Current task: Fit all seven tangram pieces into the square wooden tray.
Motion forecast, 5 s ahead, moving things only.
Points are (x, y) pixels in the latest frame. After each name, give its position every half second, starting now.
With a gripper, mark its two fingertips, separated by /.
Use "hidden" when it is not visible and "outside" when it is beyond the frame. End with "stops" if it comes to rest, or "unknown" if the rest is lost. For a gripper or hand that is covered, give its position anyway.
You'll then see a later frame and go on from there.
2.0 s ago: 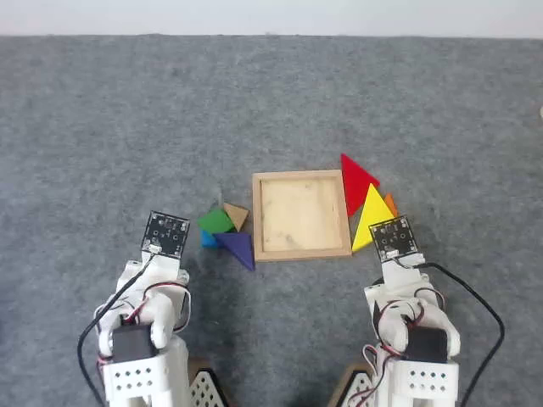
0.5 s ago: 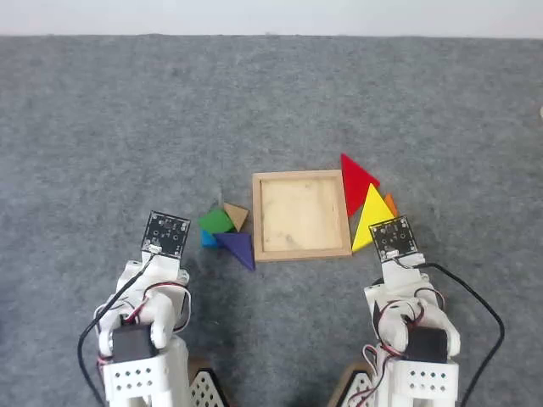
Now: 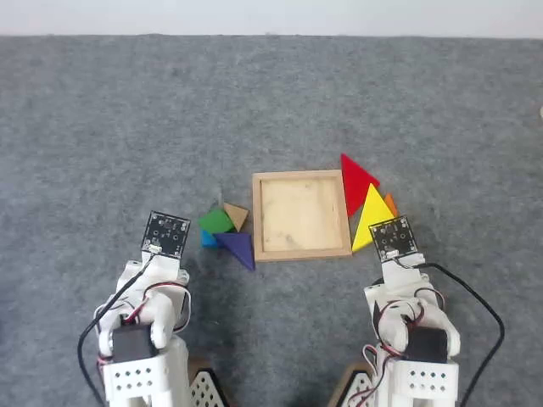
large yellow triangle: (373, 219) (373, 219) (373, 219) (373, 219) (373, 219) (373, 219) (373, 219) (375, 218) (392, 218) (412, 222) hidden
orange parallelogram: (392, 215) (392, 215) (392, 215) (392, 215) (392, 215) hidden hidden hidden hidden (401, 227) (410, 223)
left gripper: (166, 276)/(161, 276) (166, 276)/(161, 276) (166, 276)/(161, 276) (174, 277)/(169, 275) (173, 273)/(168, 270) (159, 261)/(152, 258) (162, 224)/(154, 223) (165, 209)/(156, 209) (165, 210)/(156, 210) (156, 210)/(147, 211) (152, 211)/(144, 212)
right gripper: (391, 282)/(397, 281) (391, 282)/(397, 281) (391, 282)/(397, 281) (393, 280)/(399, 278) (396, 270)/(403, 268) (401, 248)/(409, 247) (381, 223)/(392, 222) (369, 215)/(387, 213) (381, 212)/(406, 212) (396, 215)/(419, 215) (408, 211)/(425, 211)

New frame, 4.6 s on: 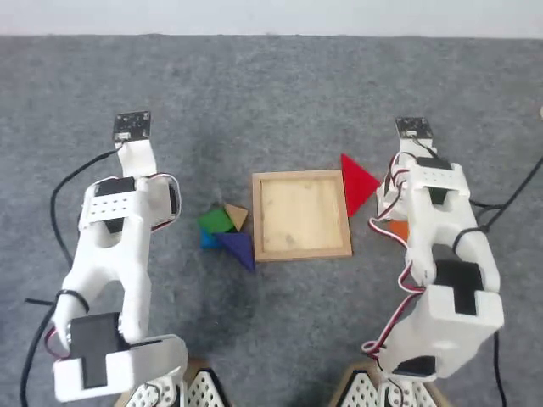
large yellow triangle: hidden hidden (431, 219) (407, 200) (390, 207) (403, 205) (405, 207) (418, 207) (414, 202) (329, 203) (293, 208)
orange parallelogram: (404, 227) (412, 223) (419, 218) (394, 200) (379, 208) (395, 207) (397, 206) (404, 205) (400, 200) stops
left gripper: (152, 210)/(143, 211) (152, 211)/(144, 212) (153, 212)/(144, 213) (153, 212)/(144, 213) (153, 214)/(144, 215) (153, 214)/(144, 215) (156, 215)/(148, 215) (165, 217)/(156, 217) (169, 218)/(160, 218) (165, 218)/(156, 218) (164, 217)/(155, 217)
right gripper: (399, 215)/(419, 215) (410, 209)/(427, 210) (422, 203)/(434, 205) (396, 186)/(409, 186) (379, 194)/(393, 193) (392, 194)/(408, 194) (396, 193)/(413, 194) (411, 192)/(428, 193) (416, 187)/(424, 188) (328, 190)/(336, 188) (292, 197)/(301, 196)

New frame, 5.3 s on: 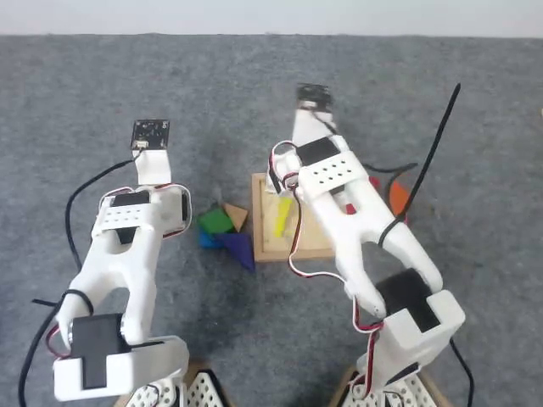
large yellow triangle: (286, 209) (290, 214) (295, 220) (297, 219) (297, 233) (297, 242) stops
large red triangle: (356, 184) (356, 184) (356, 184) hidden (356, 185) (356, 185) (356, 185) (356, 185) (356, 186) (357, 196) (366, 206)
orange parallelogram: (400, 200) (400, 200) (400, 200) (400, 200) (400, 200) (400, 200) hidden hidden (400, 206) (400, 212) (412, 215)
right gripper: (288, 196)/(297, 198) (293, 198)/(302, 203) (302, 208)/(321, 213) (311, 205)/(329, 209) (310, 218)/(328, 220) (339, 193)/(356, 192) (399, 203)/(416, 201) (373, 190)/(390, 188) (356, 181)/(373, 181) (353, 188)/(370, 186) (372, 198)/(388, 196)

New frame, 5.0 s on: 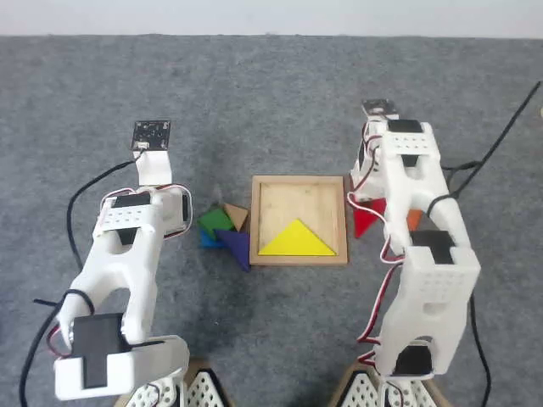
large red triangle: (366, 206) (365, 205) (366, 205) (362, 187) (358, 177) (357, 178) (362, 183) (375, 201) (382, 217) (378, 220) (378, 221)
right gripper: (372, 198)/(388, 196) (368, 213)/(384, 211) (360, 208)/(376, 205) (359, 205)/(376, 203) (355, 189)/(372, 186) (352, 180)/(369, 173) (354, 187)/(371, 178) (366, 201)/(382, 192) (372, 211)/(388, 202) (366, 215)/(383, 206) (368, 221)/(385, 213)

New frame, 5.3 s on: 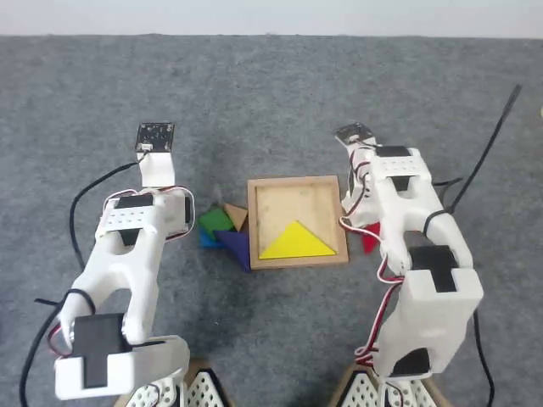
large red triangle: (378, 221) hidden hidden hidden hidden hidden hidden hidden (349, 195) (349, 197) (348, 199)
right gripper: (371, 222)/(388, 215) (370, 211)/(387, 204) (375, 203)/(392, 195) (380, 202)/(397, 193) (371, 206)/(387, 196) (365, 212)/(380, 203) (366, 217)/(381, 210) (367, 208)/(382, 202) (367, 203)/(383, 199) (357, 198)/(374, 195) (340, 193)/(356, 190)

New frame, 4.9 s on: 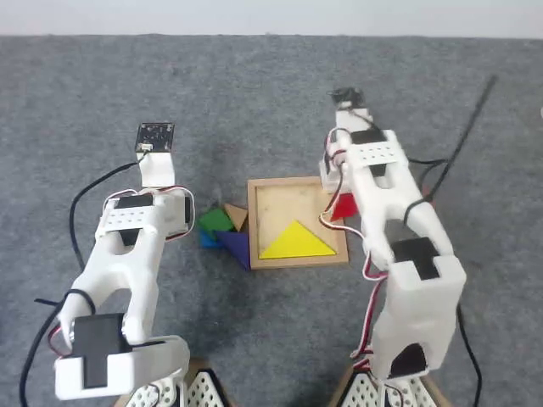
large red triangle: (350, 199) (331, 201) (318, 209) (305, 218) (293, 228) (280, 230) (268, 231) (259, 232) stops
square wooden tray: (296, 222) (288, 226) stops
small tan triangle: (237, 215) (227, 212) (225, 212) stops
dark purple triangle: (237, 246) (231, 250) (230, 251) stops
right gripper: (343, 192)/(360, 189) (319, 203)/(331, 199) (309, 213)/(321, 208) (302, 223)/(313, 218) (295, 233)/(306, 228) (289, 228)/(301, 222) (283, 221)/(297, 214) (292, 215)/(308, 207) (324, 211)/(340, 205) (345, 211)/(362, 206) (365, 211)/(381, 208)

